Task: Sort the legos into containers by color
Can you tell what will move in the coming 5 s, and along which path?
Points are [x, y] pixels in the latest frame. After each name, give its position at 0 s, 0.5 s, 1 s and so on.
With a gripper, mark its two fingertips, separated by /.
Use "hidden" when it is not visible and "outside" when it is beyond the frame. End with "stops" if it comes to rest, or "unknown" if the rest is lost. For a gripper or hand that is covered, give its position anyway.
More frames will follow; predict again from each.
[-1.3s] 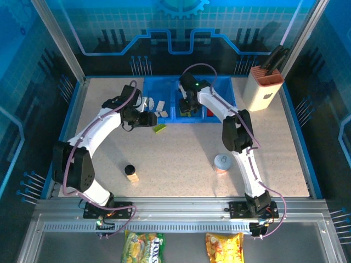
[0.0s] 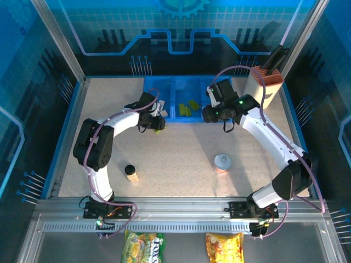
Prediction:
robot's left gripper: [153, 124]/[162, 126] [153, 127]/[163, 128] [156, 130]/[165, 131] [159, 132]/[167, 134] [163, 134]/[168, 136] [165, 133]/[170, 135] [177, 121]/[182, 122] [186, 104]/[191, 105] [184, 97]/[189, 98] [182, 97]/[189, 97] [183, 94]/[192, 95]
robot's right gripper: [206, 116]/[216, 113] [209, 119]/[218, 116] [210, 119]/[219, 117] [212, 121]/[222, 118] [214, 122]/[224, 120] [218, 124]/[227, 122] [223, 123]/[233, 122] [226, 123]/[235, 122] [226, 124]/[236, 123] [226, 126]/[236, 125] [228, 125]/[238, 124]

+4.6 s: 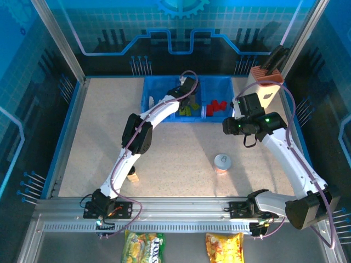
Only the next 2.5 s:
robot's left gripper: [182, 97]/[190, 97] [183, 91]/[192, 92] [152, 97]/[166, 99] [108, 125]/[128, 121] [102, 134]/[121, 130] [109, 124]/[127, 122]
robot's right gripper: [226, 126]/[236, 125] [229, 124]/[239, 124] [234, 125]/[251, 125] [238, 126]/[259, 128] [235, 130]/[254, 131] [228, 126]/[246, 124]

